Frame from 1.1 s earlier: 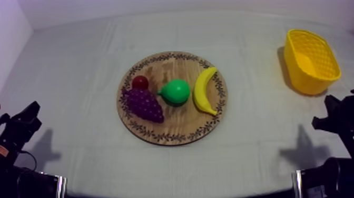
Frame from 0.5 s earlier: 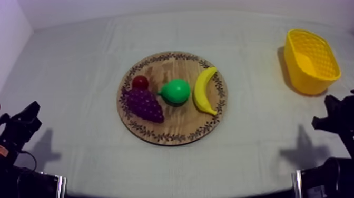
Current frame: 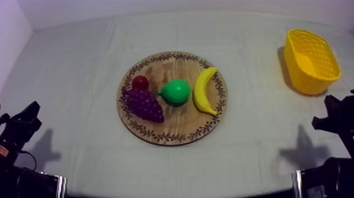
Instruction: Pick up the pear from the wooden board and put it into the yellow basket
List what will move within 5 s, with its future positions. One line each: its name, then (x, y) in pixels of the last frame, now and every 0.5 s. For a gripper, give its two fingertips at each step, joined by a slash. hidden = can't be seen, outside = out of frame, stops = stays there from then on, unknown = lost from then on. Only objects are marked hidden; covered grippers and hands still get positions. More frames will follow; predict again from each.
green toy pear: (176, 91) (176, 91) (176, 91) (176, 91) (176, 91) (176, 91) (176, 91) (176, 91) (176, 91) (176, 87) (176, 82)
right gripper: (325, 99)/(330, 95) (324, 91)/(334, 88) (324, 84)/(338, 81) (318, 77)/(334, 71) (291, 72)/(301, 51) (265, 68)/(267, 31) (237, 72)/(235, 29) (206, 87)/(206, 54) (175, 103)/(176, 79) (176, 99)/(176, 75) (178, 95)/(177, 70)

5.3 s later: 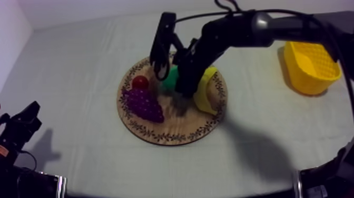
green toy pear: (176, 79) (186, 45) hidden (311, 25) (310, 47) (309, 54) (306, 67) (306, 70) (305, 73) stops
right gripper: (179, 92)/(177, 67) (189, 58)/(188, 34) outside (318, 33)/(299, 23) (318, 54)/(299, 45) (316, 60)/(297, 52) (319, 65)/(298, 55) (313, 61)/(301, 53) (307, 56)/(305, 51) (308, 82)/(310, 76) (312, 102)/(316, 96)

